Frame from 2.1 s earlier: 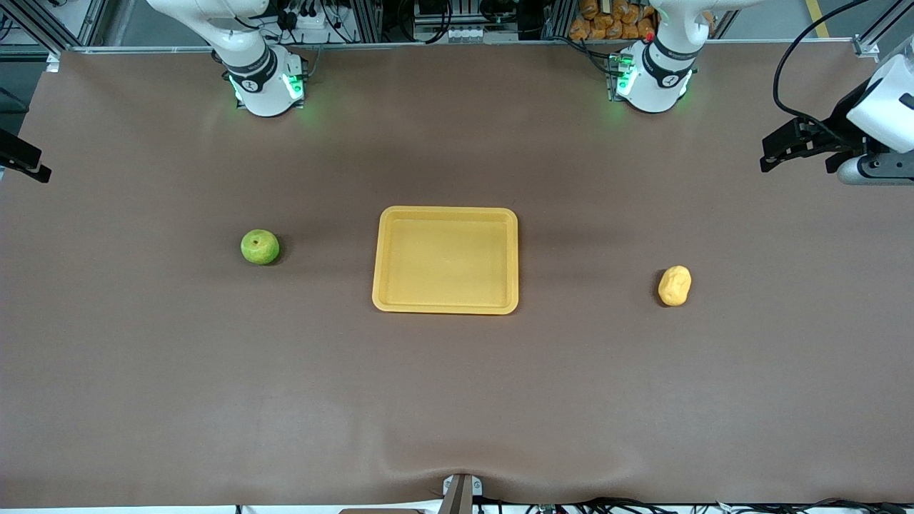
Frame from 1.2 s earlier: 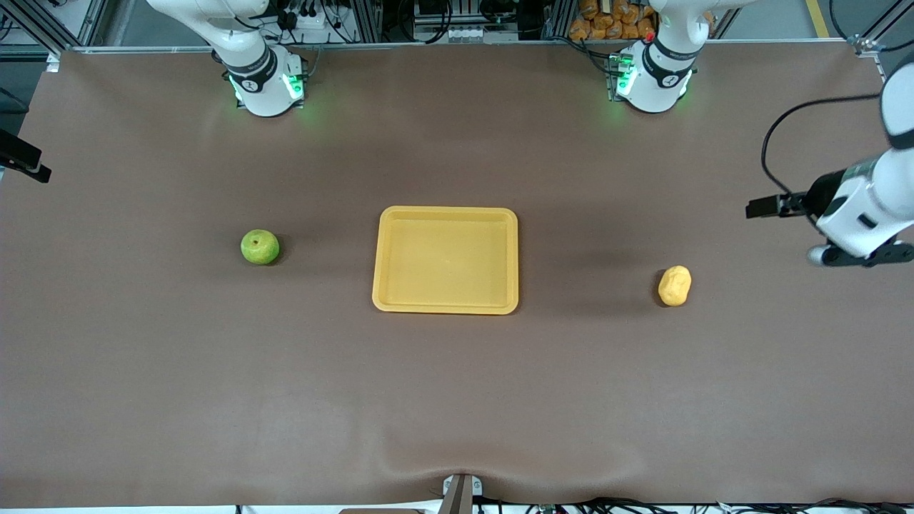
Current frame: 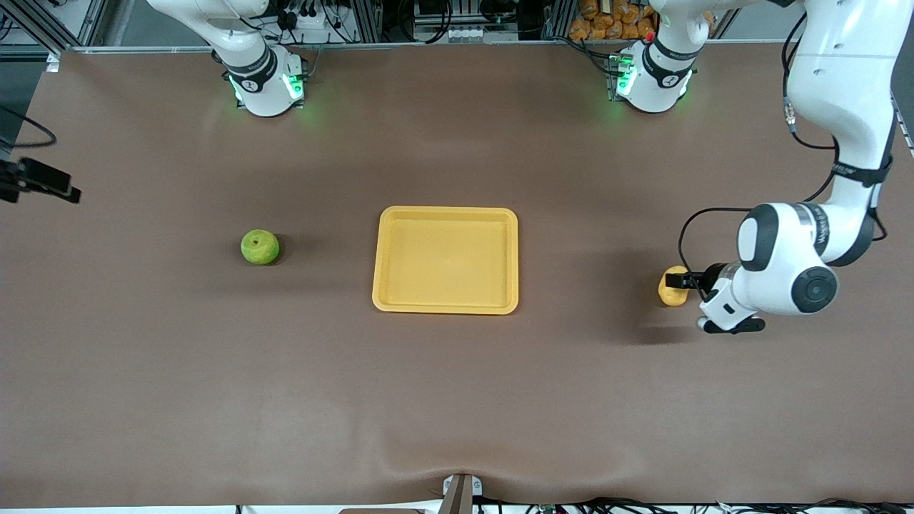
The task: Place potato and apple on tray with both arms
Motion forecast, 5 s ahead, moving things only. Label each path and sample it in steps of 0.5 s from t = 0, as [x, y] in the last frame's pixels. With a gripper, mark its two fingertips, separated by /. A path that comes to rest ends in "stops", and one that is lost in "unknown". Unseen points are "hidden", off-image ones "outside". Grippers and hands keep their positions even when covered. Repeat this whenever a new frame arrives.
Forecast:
yellow potato: [674, 286] [662, 282] [651, 279] [644, 277] hidden hidden hidden [497, 263] stops
robot's left gripper: [671, 280]/[708, 279] [666, 286]/[695, 285] [665, 293]/[688, 292] [592, 267]/[617, 265] [507, 252]/[531, 249] [478, 256]/[500, 252] [484, 262]/[508, 258] [477, 274]/[515, 266] [553, 299]/[596, 284] [651, 315]/[699, 299] [702, 285]/[758, 276]
robot's right gripper: [21, 198]/[79, 198] [38, 209]/[93, 208] [60, 224]/[112, 222] [97, 249]/[145, 246] [137, 260]/[180, 257] [172, 264]/[212, 263] [211, 260]/[249, 261] [221, 253]/[258, 254] [244, 249]/[280, 253] [235, 245]/[273, 248] [233, 243]/[270, 246]

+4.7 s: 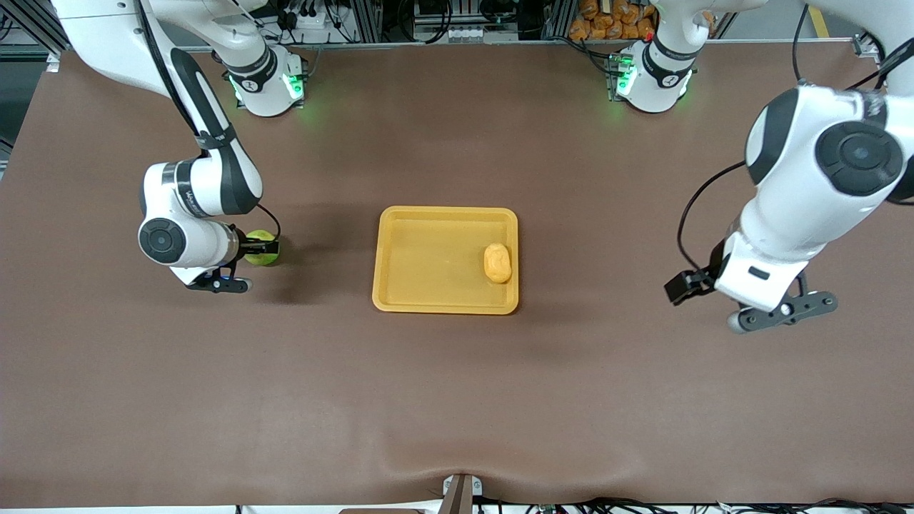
green apple: [260, 247] [260, 247] [260, 247] [267, 245] [310, 242] [355, 241] [389, 250] [401, 256] stops
robot's left gripper: [679, 303]/[731, 290] [726, 259]/[785, 254] [748, 211]/[807, 214] [766, 187]/[827, 193] [774, 178]/[836, 185] [784, 176]/[846, 181] stops
robot's right gripper: [232, 244]/[270, 247] [234, 242]/[271, 245] [239, 245]/[273, 248] [238, 244]/[271, 246] [268, 243]/[303, 248] [340, 235]/[373, 245] [379, 246]/[410, 257] [388, 249]/[417, 260] [386, 249]/[418, 262] [387, 250]/[423, 264] [342, 252]/[381, 272]

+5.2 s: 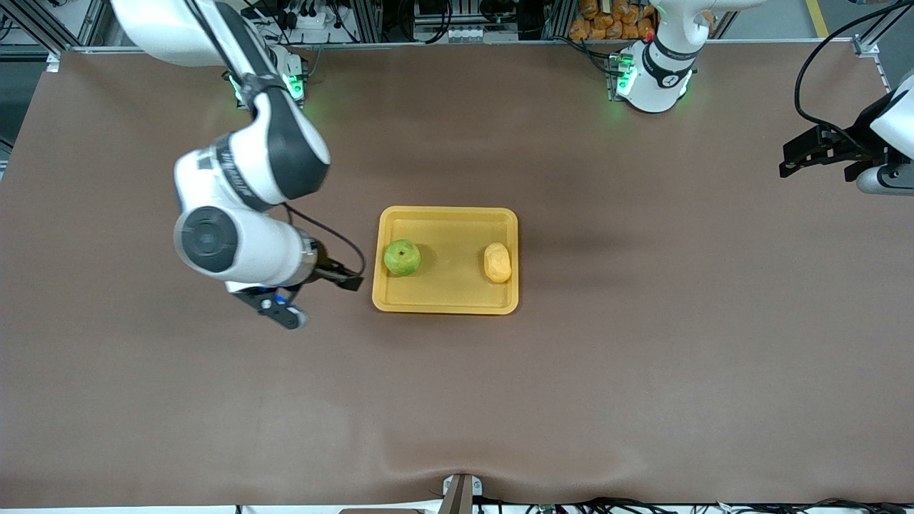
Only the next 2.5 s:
robot's right gripper: [316, 254]/[356, 277] [252, 259]/[293, 282] [152, 245]/[201, 260] [65, 213]/[119, 222] [43, 165]/[98, 172] [25, 165]/[85, 166]

